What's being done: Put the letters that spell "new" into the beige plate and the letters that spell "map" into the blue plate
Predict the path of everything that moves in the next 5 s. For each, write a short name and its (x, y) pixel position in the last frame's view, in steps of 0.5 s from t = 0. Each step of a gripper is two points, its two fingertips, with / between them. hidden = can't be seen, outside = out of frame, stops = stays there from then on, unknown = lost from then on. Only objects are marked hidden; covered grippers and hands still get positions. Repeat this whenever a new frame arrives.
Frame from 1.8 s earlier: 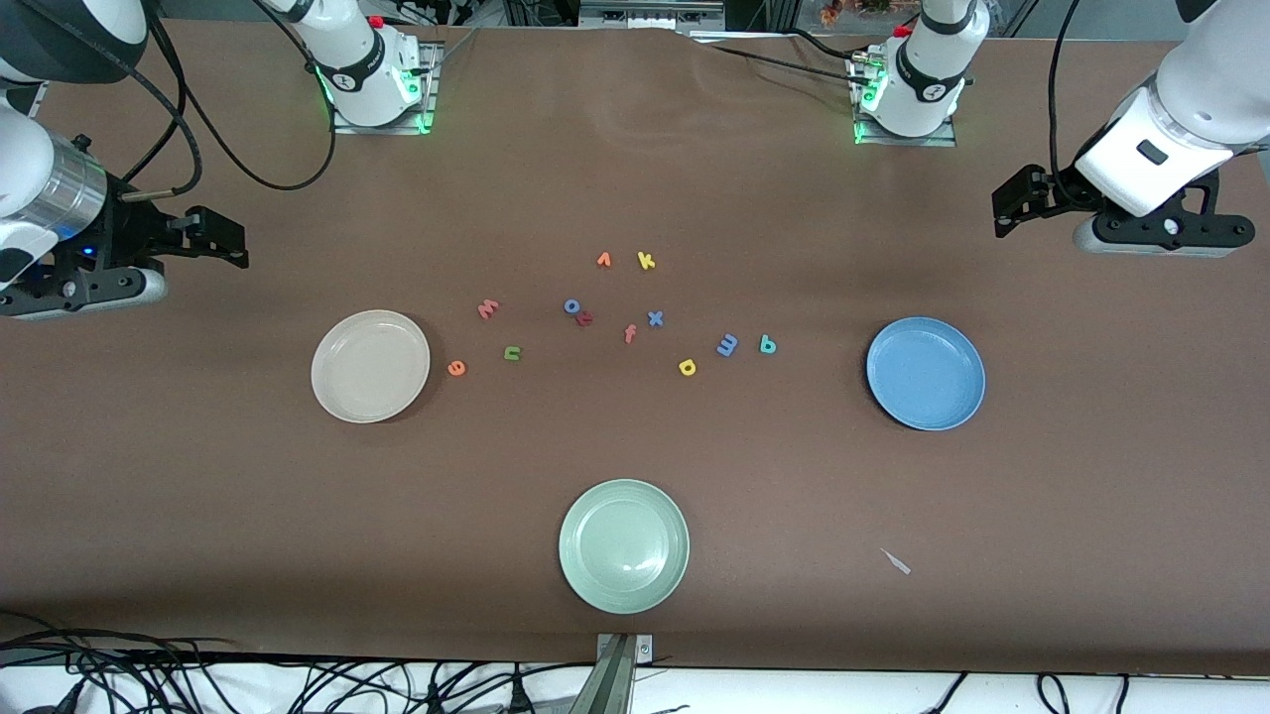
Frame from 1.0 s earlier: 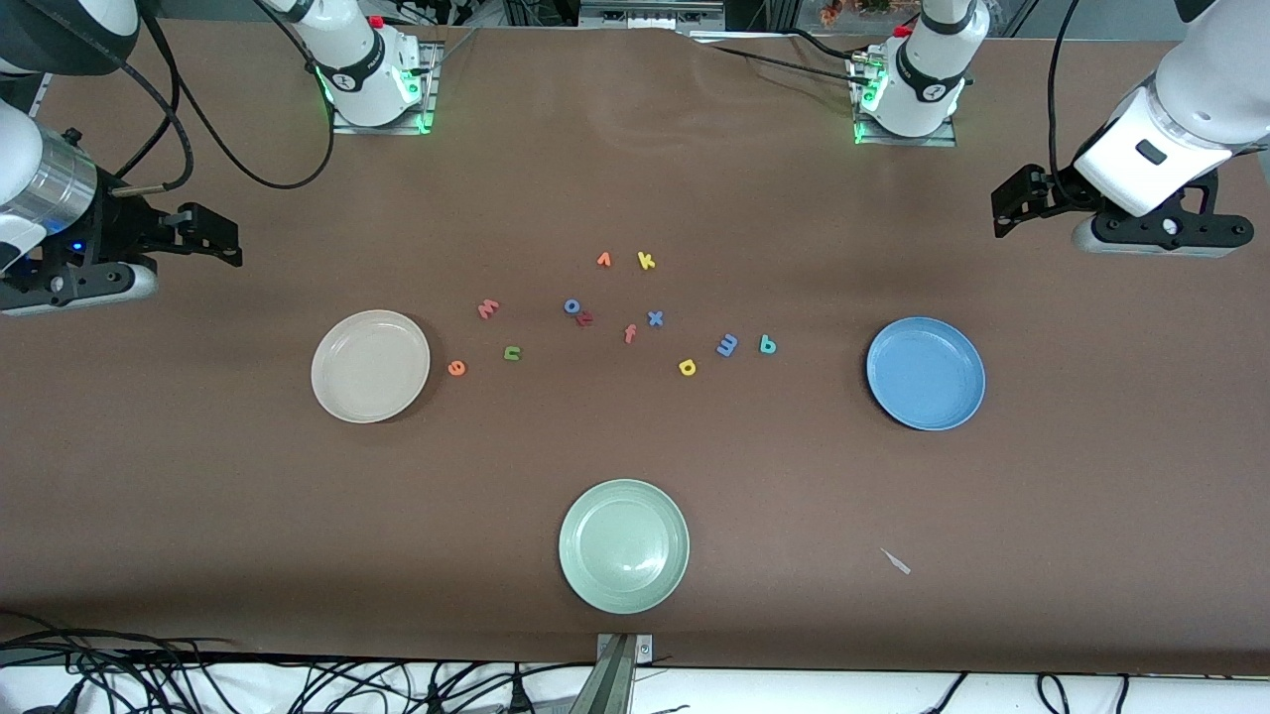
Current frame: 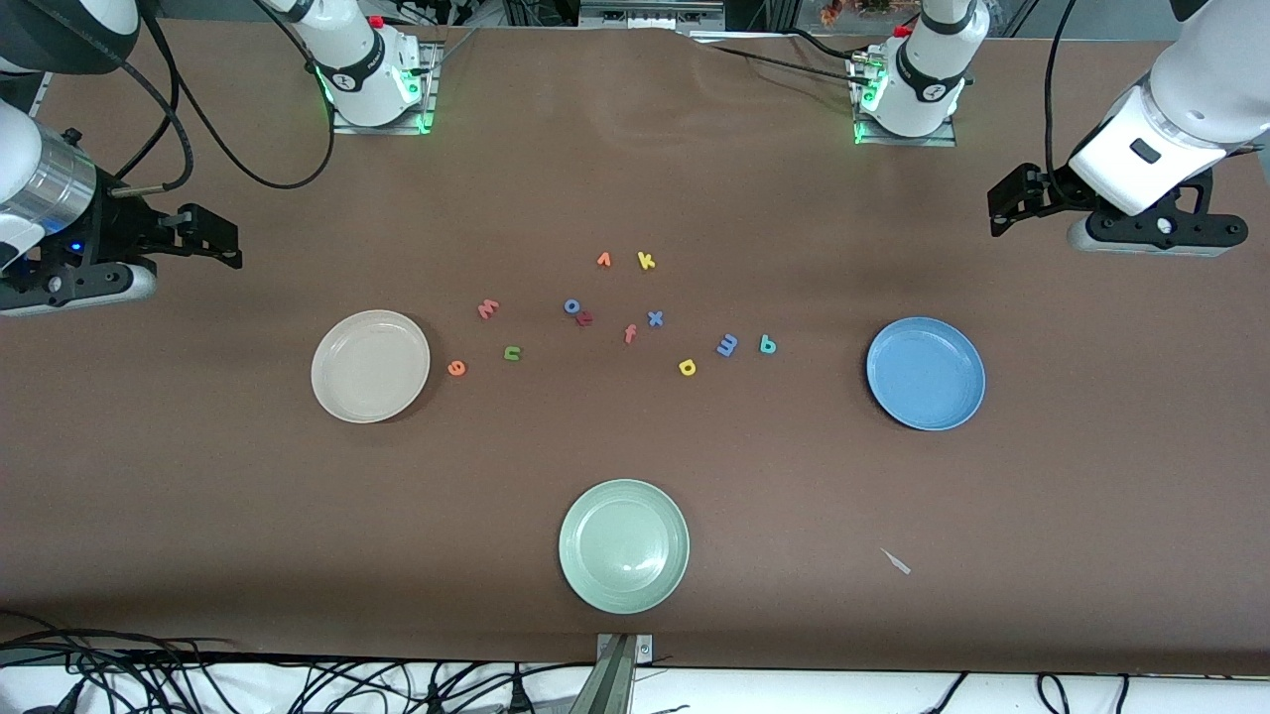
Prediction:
robot's left gripper: (996, 228)/(1076, 232) (996, 227)/(1075, 231) (998, 223)/(1078, 228) (998, 224)/(1078, 228) (998, 224)/(1078, 228) (998, 224)/(1078, 228) (998, 224)/(1078, 228) (998, 224)/(1078, 228) (998, 224)/(1078, 228) (970, 243)/(1046, 250) (837, 301)/(899, 317)
robot's right gripper: (159, 273)/(237, 262) (164, 273)/(242, 261) (167, 273)/(245, 261) (189, 275)/(266, 261) (202, 273)/(278, 260) (211, 275)/(285, 262) (214, 279)/(288, 266) (216, 280)/(290, 267) (217, 280)/(290, 267) (219, 278)/(293, 267) (312, 284)/(383, 275)

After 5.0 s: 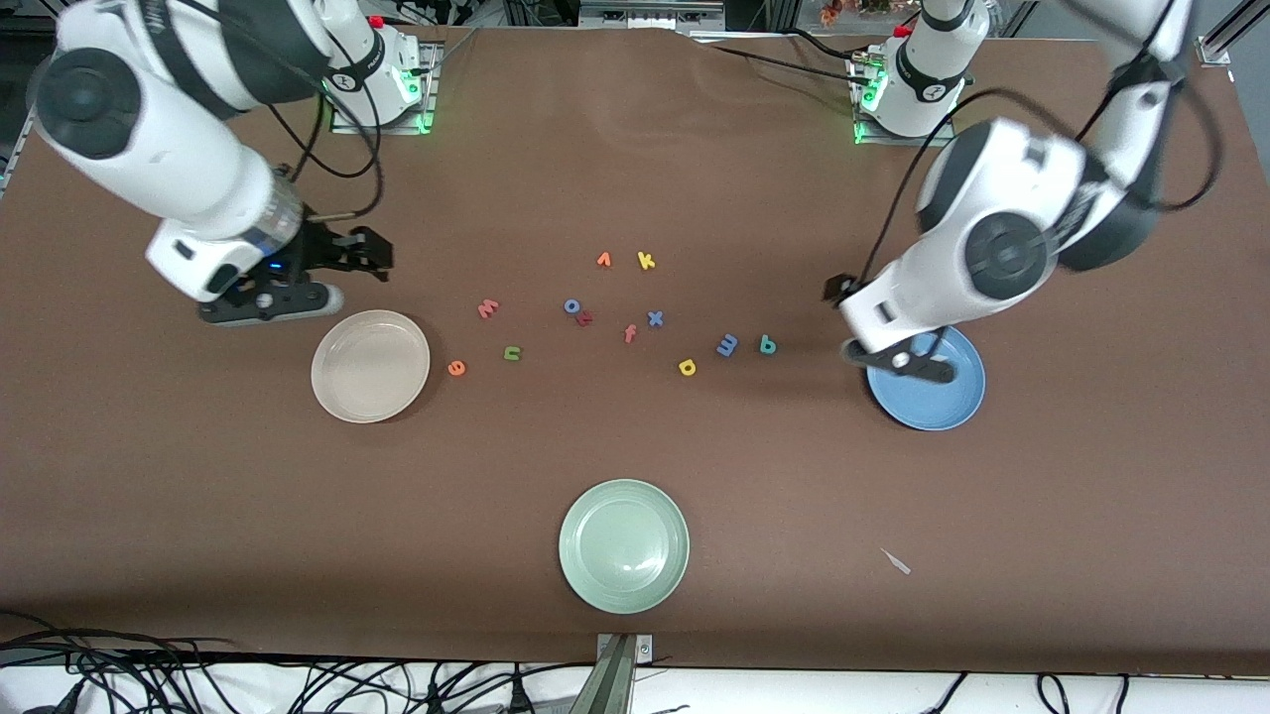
teal letter p: (768, 345) hidden hidden hidden hidden hidden hidden hidden hidden hidden (905, 379)
robot's left gripper: (837, 301)/(899, 317) (763, 341)/(816, 355) (740, 337)/(787, 348) (743, 339)/(779, 348) (758, 344)/(773, 348) (827, 353)/(844, 358) (912, 374)/(928, 379) (856, 370)/(905, 391) (754, 328)/(799, 359) (704, 325)/(744, 353) (713, 335)/(738, 352)
robot's right gripper: (312, 284)/(383, 275) (431, 286)/(492, 280) (457, 279)/(512, 275) (456, 291)/(508, 288) (458, 304)/(506, 302) (462, 305)/(505, 302) (466, 305)/(503, 304) (475, 307)/(495, 307) (475, 308)/(495, 308) (464, 316)/(504, 315) (466, 321)/(505, 311)

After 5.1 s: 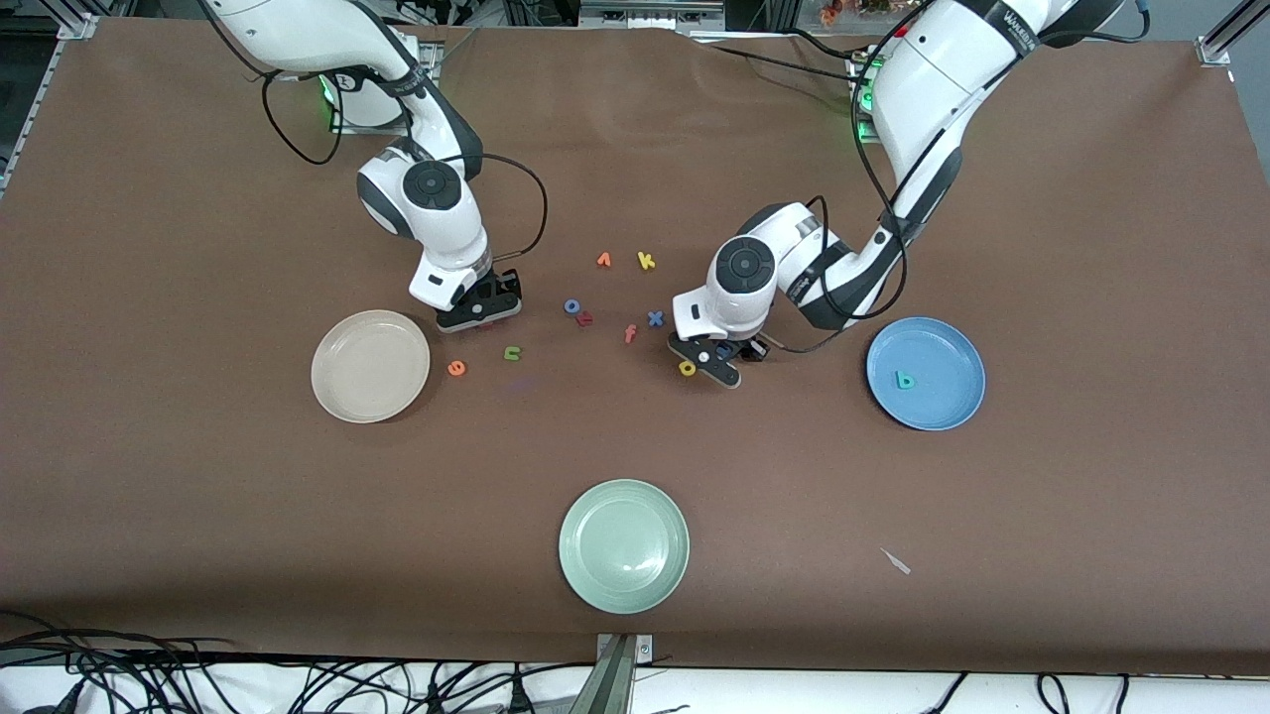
red letter w: (486, 323) hidden hidden hidden hidden hidden hidden hidden (357, 359) stops
blue letter m: (726, 345) hidden hidden hidden hidden (919, 353) (919, 353) (919, 353) (919, 353) hidden hidden
robot's left gripper: (717, 341)/(734, 352) (779, 367)/(792, 375) (898, 366)/(912, 374) (924, 344)/(939, 354) (856, 341)/(903, 372) (755, 349)/(808, 366) (693, 362)/(746, 362) (664, 355)/(711, 346) (665, 362)/(705, 355) (675, 361)/(689, 359) (707, 379)/(722, 378)
robot's right gripper: (467, 322)/(506, 311) (473, 325)/(509, 313) (470, 331)/(498, 321) (464, 334)/(485, 327) (463, 334)/(480, 328) (432, 340)/(450, 333) (370, 358)/(388, 348) (348, 367)/(385, 350) (416, 363)/(464, 345) (435, 381)/(481, 364) (444, 382)/(488, 364)

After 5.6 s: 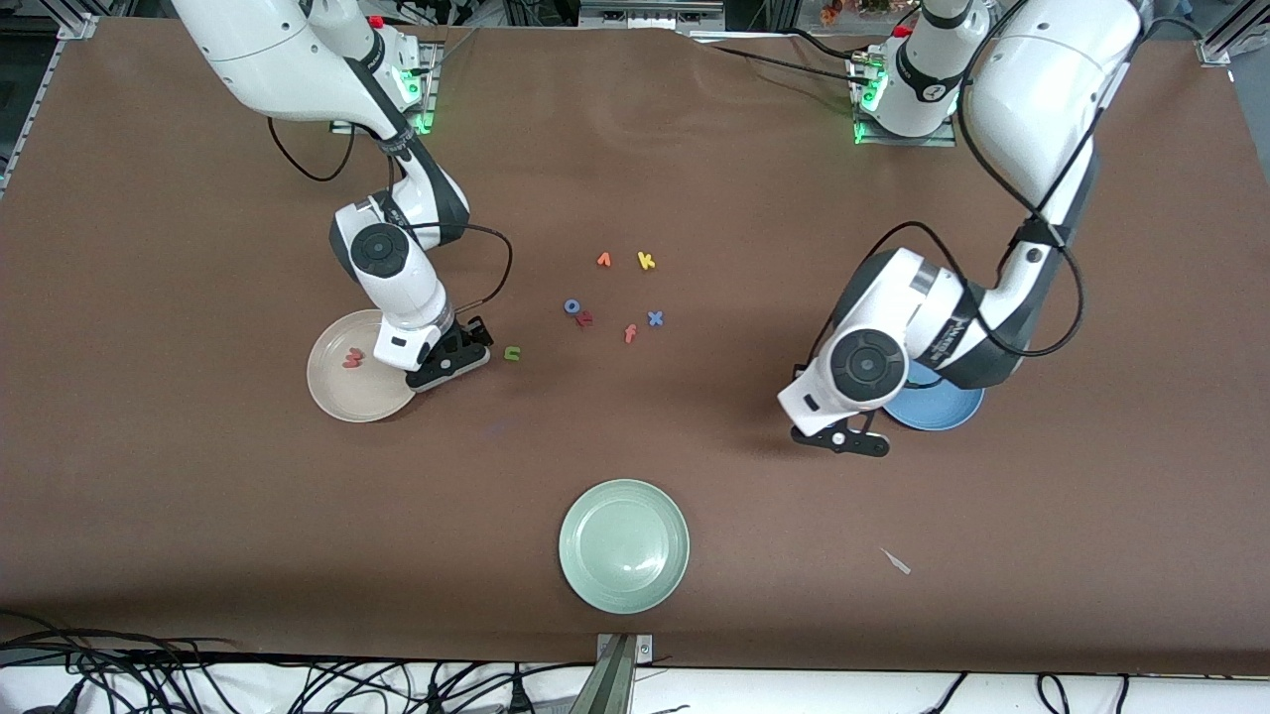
orange letter e: hidden hidden (456, 371) hidden (389, 387) stops
robot's left gripper: (830, 380)/(846, 383) (900, 359)/(915, 363) (921, 369)/(936, 373) (927, 378)/(942, 383) (922, 394)/(959, 407) (938, 369)/(1009, 389) (991, 322)/(1070, 332) (1004, 285)/(1081, 291) (1002, 254)/(1078, 258) stops
robot's right gripper: (436, 376)/(479, 357) (442, 374)/(472, 361) (447, 372)/(462, 366) (417, 378)/(433, 370) (359, 365)/(389, 351) (412, 356)/(458, 339) (484, 342)/(529, 334) (489, 347)/(529, 339) (496, 351)/(531, 345) (501, 358)/(516, 355) (416, 363)/(432, 358)

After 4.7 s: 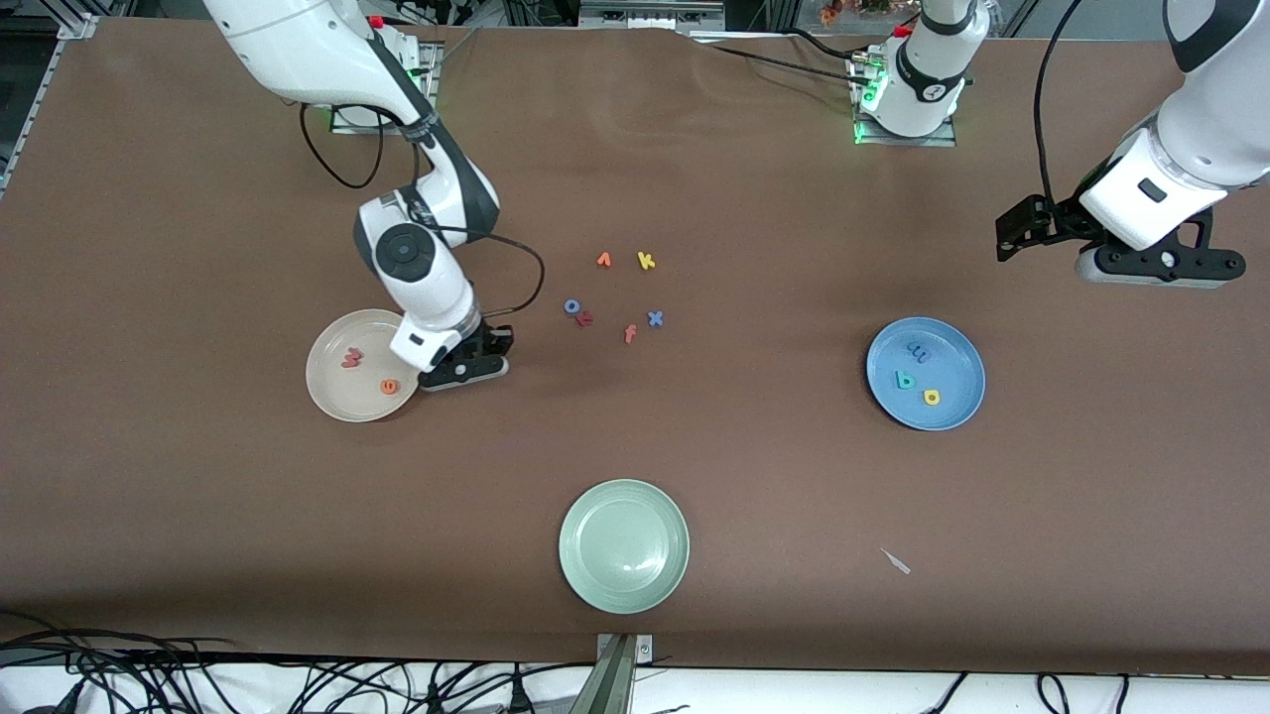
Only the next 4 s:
robot's right gripper: (479, 365)/(494, 362) (374, 345)/(390, 340) (340, 323)/(376, 312) (305, 334)/(369, 316) (256, 303)/(329, 286) (257, 303)/(330, 286) (245, 295)/(317, 278) (232, 273)/(306, 256) (196, 266)/(269, 254)

